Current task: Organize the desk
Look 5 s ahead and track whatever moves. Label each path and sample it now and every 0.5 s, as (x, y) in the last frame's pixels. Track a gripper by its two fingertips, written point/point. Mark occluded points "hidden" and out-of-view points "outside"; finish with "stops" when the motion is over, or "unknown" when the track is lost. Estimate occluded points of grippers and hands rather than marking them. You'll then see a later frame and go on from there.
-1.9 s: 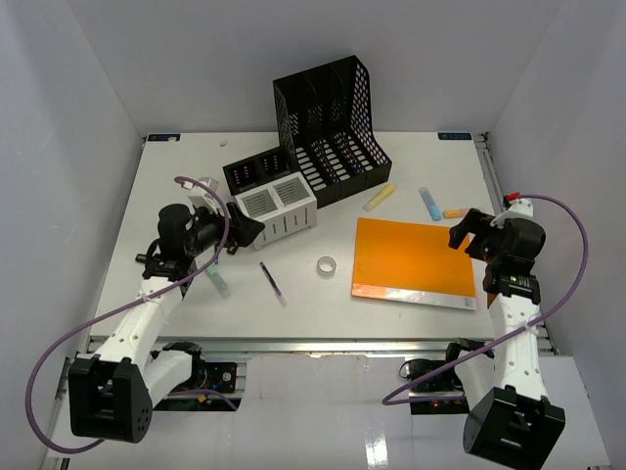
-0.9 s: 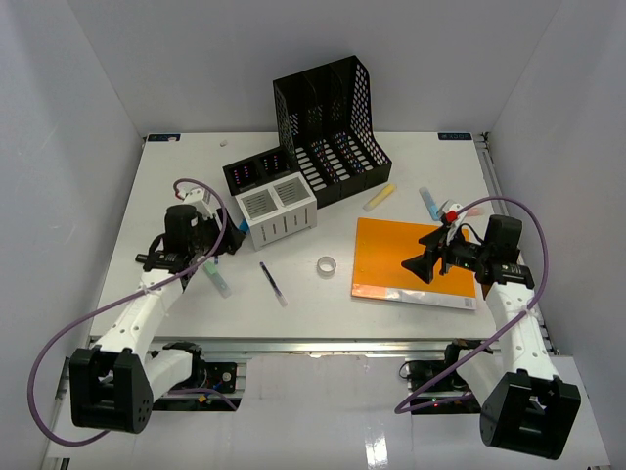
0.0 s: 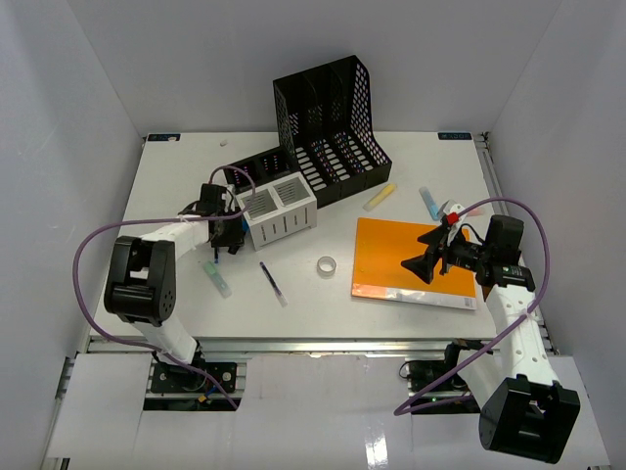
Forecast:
black highlighter with blue cap: (238, 237) (235, 235) (220, 208) (233, 201) (251, 196) (265, 193) hidden (254, 210) stops
robot's left gripper: (229, 243)/(243, 242) (231, 238)/(240, 237) (215, 220)/(224, 219) (260, 185)/(268, 186) (263, 187)/(271, 189) (262, 194)/(269, 195) (253, 194)/(267, 196) (167, 237)/(182, 212) (148, 288)/(156, 263) (147, 285)/(156, 260) (141, 285)/(148, 259)

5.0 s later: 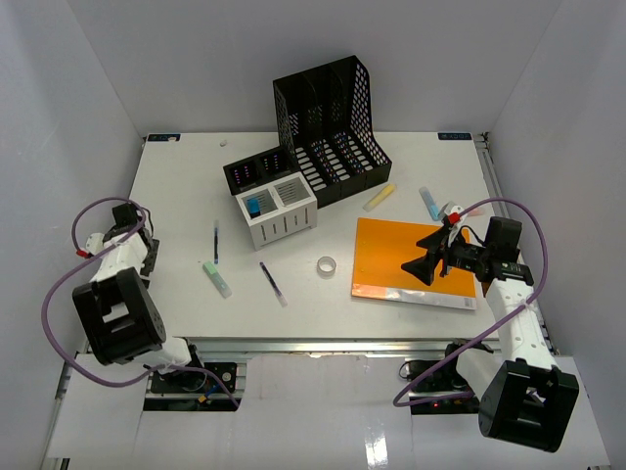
black highlighter with green cap: hidden hidden hidden hidden (159, 254) (205, 204) (253, 193) (266, 188) (267, 188) hidden (271, 209)
robot's left gripper: (141, 285)/(148, 259) (127, 300)/(128, 273) (122, 306)/(123, 282) (119, 294)/(119, 288) (146, 279)/(147, 270) (200, 210)/(204, 206) (256, 197)/(261, 200) (265, 188)/(271, 190) (265, 191)/(271, 193) (260, 193)/(274, 198) (233, 178)/(261, 190)
robot's right gripper: (401, 264)/(416, 243) (401, 264)/(415, 243) (400, 265)/(414, 243) (400, 266)/(413, 244) (399, 267)/(412, 244) (399, 267)/(412, 244) (400, 267)/(412, 244) (400, 267)/(412, 244) (400, 267)/(413, 244) (400, 267)/(413, 244) (409, 251)/(433, 238)

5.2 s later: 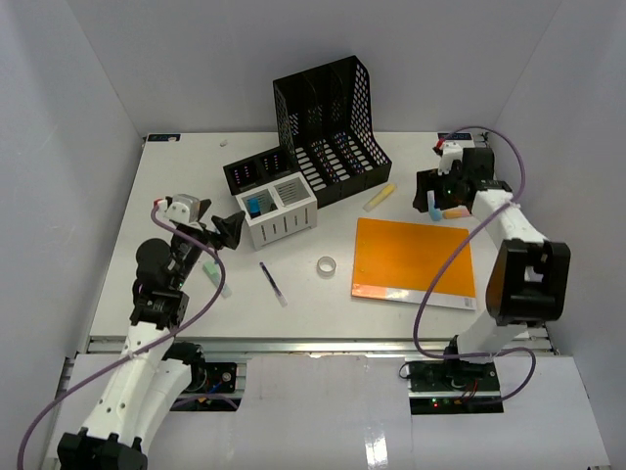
pastel blue highlighter: (429, 204) (430, 204) (431, 204) (399, 188) (327, 174) (298, 181) (287, 189) hidden (285, 198) stops
pastel green highlighter: (216, 279) (216, 279) (216, 279) (216, 279) (216, 279) (216, 279) (216, 279) (216, 279) (216, 279) (216, 279) (229, 231)
robot's left gripper: (210, 199)/(242, 209) (193, 215)/(227, 221) (194, 216)/(228, 222) (195, 217)/(229, 222) (197, 221)/(230, 226) (194, 226)/(228, 229) (203, 241)/(232, 235) (209, 276)/(218, 267) (207, 285)/(224, 270) (212, 279)/(218, 274) (215, 240)/(222, 236)
robot's right gripper: (415, 205)/(441, 200) (416, 201)/(442, 196) (427, 201)/(432, 200) (418, 199)/(425, 198) (313, 176)/(317, 170) (277, 163)/(282, 159) (279, 183)/(286, 177) (283, 189)/(298, 165) (344, 228)/(355, 201) (374, 231)/(386, 204) (380, 231)/(393, 206)

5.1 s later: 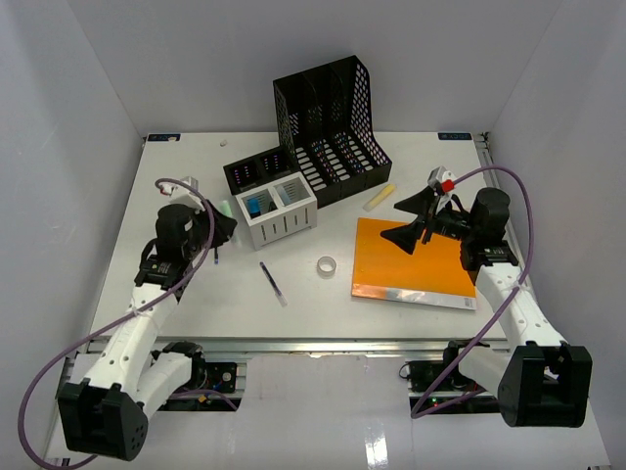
pastel green highlighter: (231, 223) (275, 181) hidden (288, 199) stops
pastel orange highlighter: hidden hidden hidden hidden hidden (474, 211) (474, 211) (473, 210) (471, 210) (459, 208) (421, 202)
robot's left gripper: (228, 222)/(235, 220) (281, 173)/(286, 177) (297, 170)/(303, 174) (290, 163)/(305, 171) (240, 184)/(270, 194) (236, 190)/(267, 198) stops
robot's right gripper: (381, 231)/(394, 205) (388, 228)/(402, 203) (392, 227)/(407, 203) (404, 213)/(428, 203) (445, 203)/(472, 214) (457, 200)/(483, 215) (460, 201)/(481, 215) (460, 202)/(476, 212) (451, 209)/(466, 218) (448, 218)/(455, 222) (420, 217)/(427, 218)

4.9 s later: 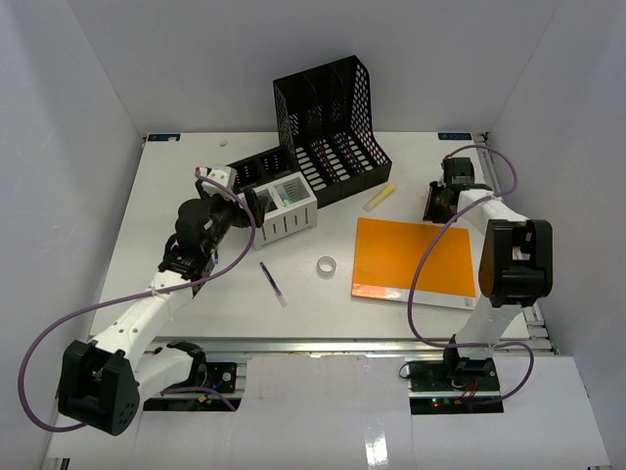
pastel orange highlighter: (430, 205) (382, 198) (339, 216) (330, 229) (325, 227) (294, 166) (288, 177) (292, 190) (295, 199) stops
pastel yellow highlighter: (379, 197) (379, 197) (379, 197) (379, 197) (379, 197) (379, 197) (379, 197) hidden (380, 197) (384, 195) (395, 201)
robot's left gripper: (236, 189)/(266, 197) (275, 201)/(295, 207) (311, 214)/(323, 214) (321, 214)/(327, 212) (321, 212)/(323, 211) (289, 148)/(294, 147) (284, 162)/(288, 161) (284, 170)/(292, 170) (270, 170)/(294, 174) (247, 203)/(275, 213) (280, 236)/(297, 238)
robot's right gripper: (425, 219)/(433, 221) (380, 221)/(385, 217) (352, 233)/(356, 227) (339, 242)/(343, 235) (334, 248)/(348, 221) (358, 243)/(370, 214) (362, 241)/(377, 214) (367, 203)/(393, 195) (371, 193)/(392, 195) (380, 197)/(387, 199) (396, 204)/(403, 205)

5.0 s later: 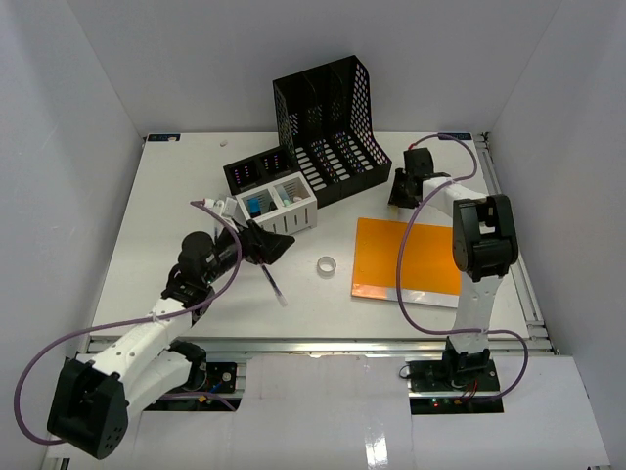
pastel yellow highlighter: (396, 200) (374, 213) (355, 236) (356, 235) (343, 233) (289, 167) (291, 181) (295, 188) stops
robot's left gripper: (274, 233)/(293, 237) (320, 225)/(334, 224) (344, 218)/(354, 216) (345, 220)/(352, 219) (335, 218)/(340, 217) (282, 156)/(289, 155) (284, 166)/(291, 165) (280, 178)/(303, 178) (244, 175)/(276, 180) (208, 222)/(242, 227) (202, 224)/(237, 227)
robot's right gripper: (391, 203)/(398, 205) (364, 217)/(368, 214) (348, 238)/(350, 232) (349, 233)/(353, 227) (352, 238)/(362, 220) (360, 236)/(371, 217) (365, 236)/(376, 217) (364, 245)/(371, 224) (331, 273)/(336, 251) (327, 261)/(333, 251) (328, 264)/(328, 263)

